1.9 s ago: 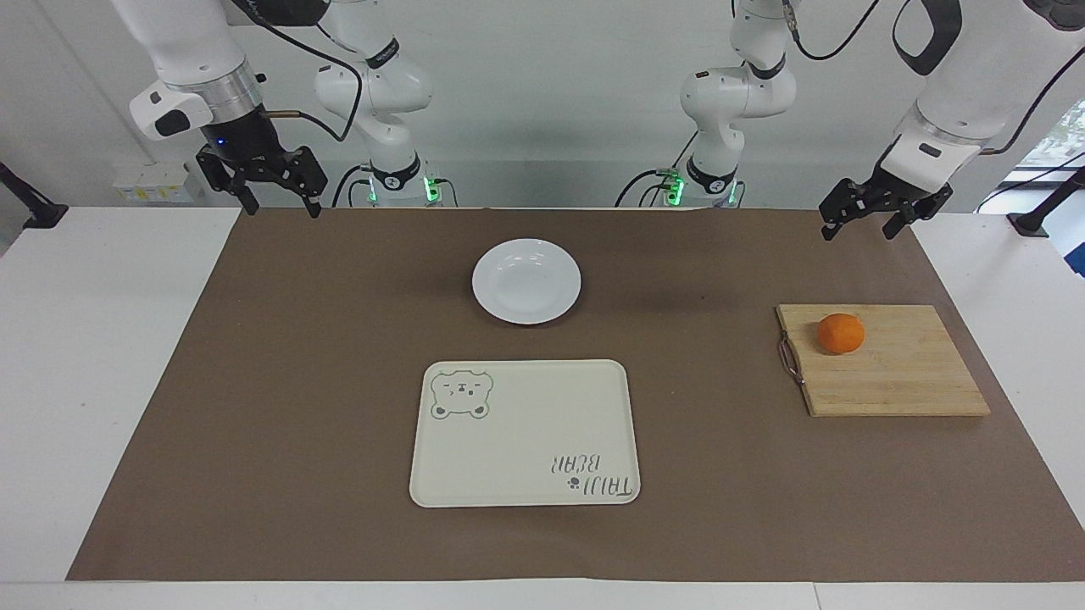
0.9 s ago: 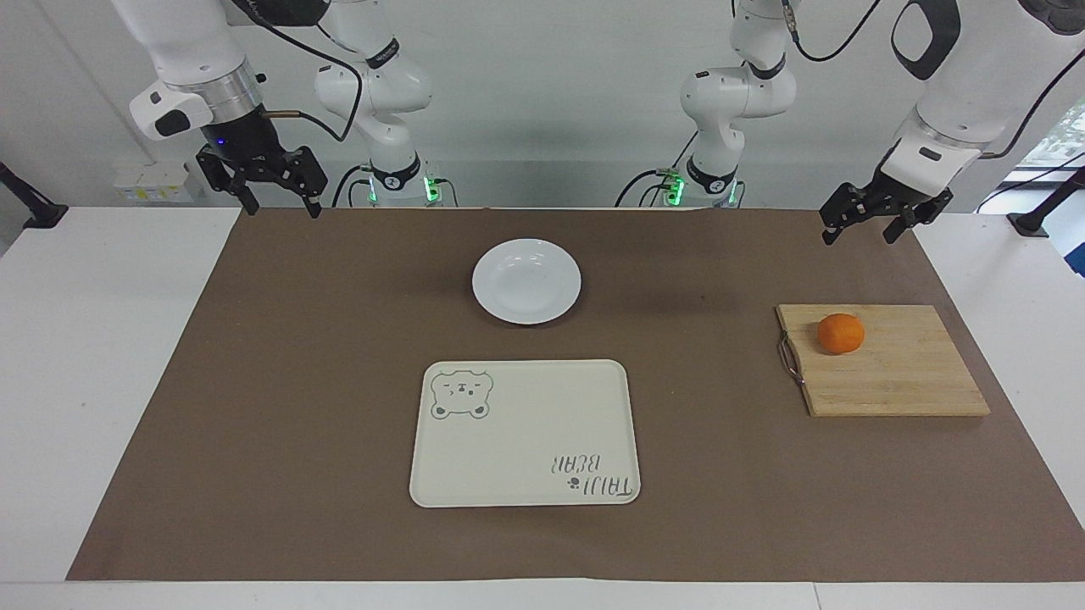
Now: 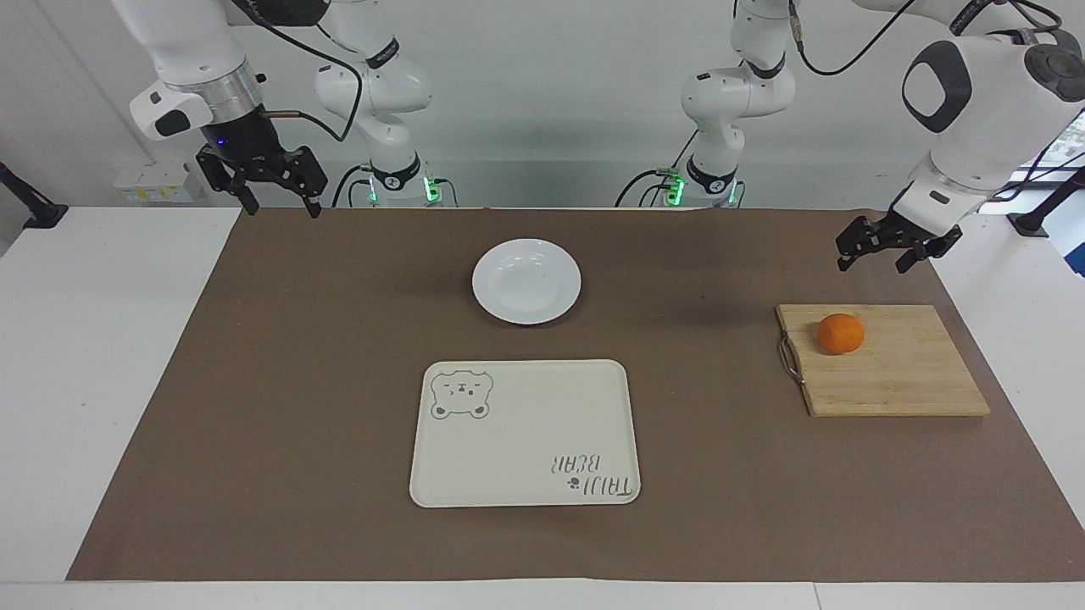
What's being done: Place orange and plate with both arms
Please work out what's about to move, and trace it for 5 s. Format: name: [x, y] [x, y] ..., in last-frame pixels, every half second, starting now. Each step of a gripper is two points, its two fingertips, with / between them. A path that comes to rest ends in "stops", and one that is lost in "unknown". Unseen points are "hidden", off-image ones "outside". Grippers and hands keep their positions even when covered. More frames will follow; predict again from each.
orange: [841, 334] [841, 334] [841, 334] [841, 334] [841, 334] [853, 332] [876, 324] [860, 304] [808, 297] [729, 295] [644, 297]
robot's left gripper: [846, 266]/[900, 267] [837, 286]/[889, 290] [836, 303]/[884, 308] [823, 322]/[869, 327] [819, 332]/[860, 337] [830, 332]/[866, 336] [856, 322]/[896, 328] [837, 295]/[880, 299] [785, 295]/[829, 298] [701, 294]/[745, 297] [617, 301]/[658, 301]

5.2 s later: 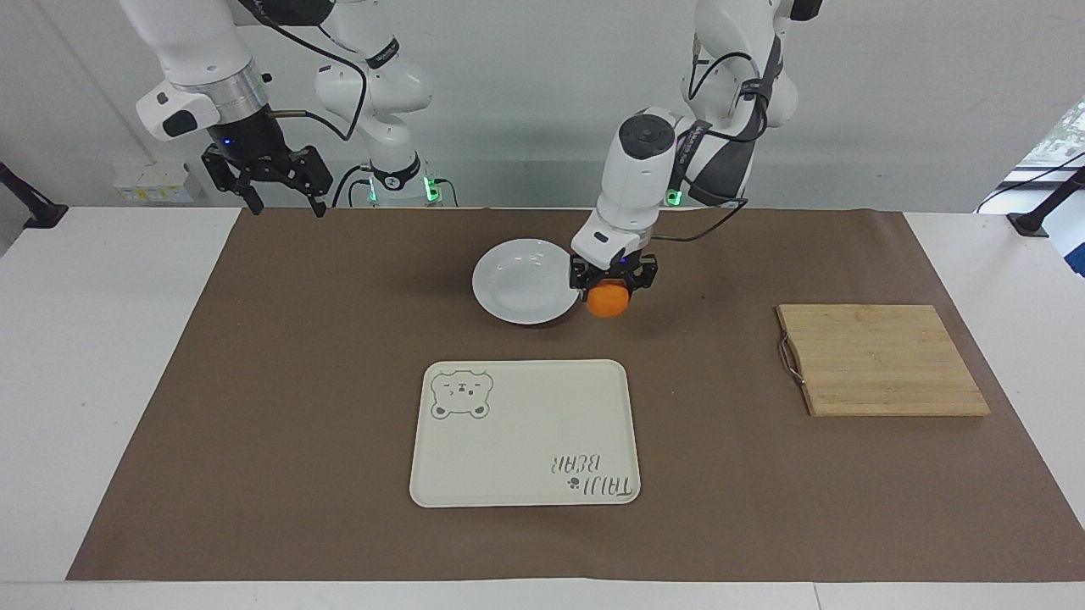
orange: [607, 298] [560, 294] [538, 294] stops
robot's left gripper: [586, 301]/[624, 300] [536, 297]/[572, 296] [515, 296]/[550, 294] [538, 294]/[583, 290] [622, 303]/[673, 300] [734, 311]/[788, 311] [826, 301]/[879, 298] [870, 277]/[923, 274] [834, 254]/[889, 252] [826, 245]/[881, 243] [832, 239]/[887, 235]
robot's right gripper: [261, 210]/[319, 213] [259, 212]/[319, 213] [260, 214]/[320, 213] [271, 218]/[329, 216] [320, 249]/[371, 237] [393, 278]/[431, 256] [440, 291]/[470, 269] [466, 296]/[492, 276] [479, 286]/[503, 268] [489, 283]/[499, 276] [493, 285]/[494, 284]

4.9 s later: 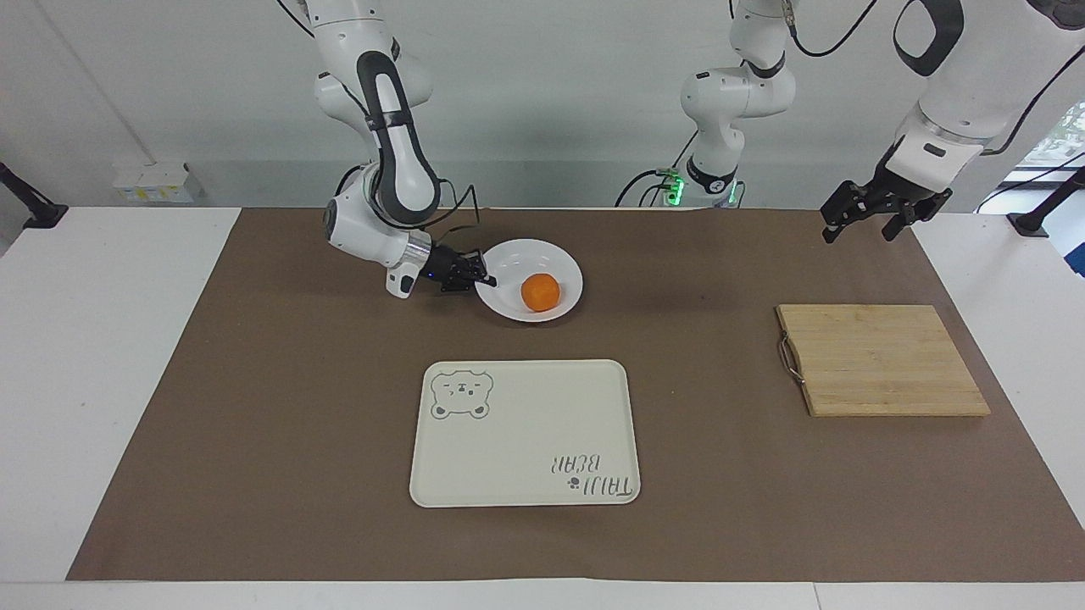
orange: [541, 291] [547, 293] [546, 300] [550, 353] [548, 412] [547, 449] [542, 449] stops
white plate: [529, 280] [534, 281] [536, 289] [540, 335] [539, 390] [538, 425] [534, 426] stops
robot's right gripper: [492, 285]/[494, 284] [498, 286]/[499, 284] [498, 294]/[500, 292] [503, 332]/[504, 331] [493, 389]/[495, 388] [497, 416]/[499, 415] [491, 415]/[492, 415] [472, 417]/[493, 410] [427, 407]/[470, 396] [348, 364]/[403, 356] [274, 286]/[333, 282]

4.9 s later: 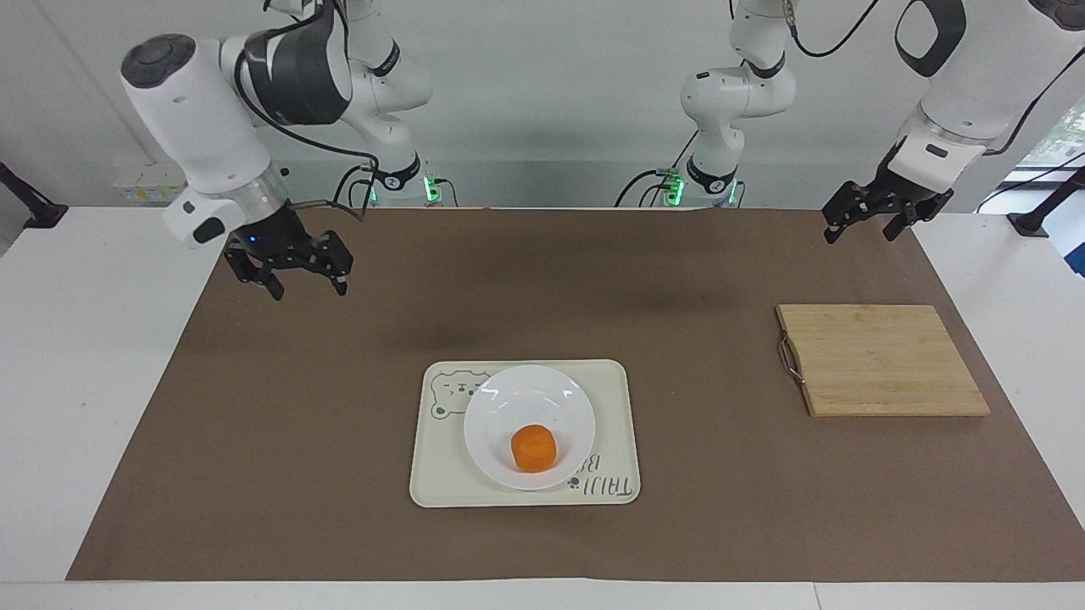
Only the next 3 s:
robot's right gripper: [284, 297]/[343, 293] [230, 243]/[287, 244] [232, 193]/[292, 193] [239, 190]/[299, 189] [236, 200]/[297, 200] [241, 192]/[303, 190] [240, 192]/[301, 191]

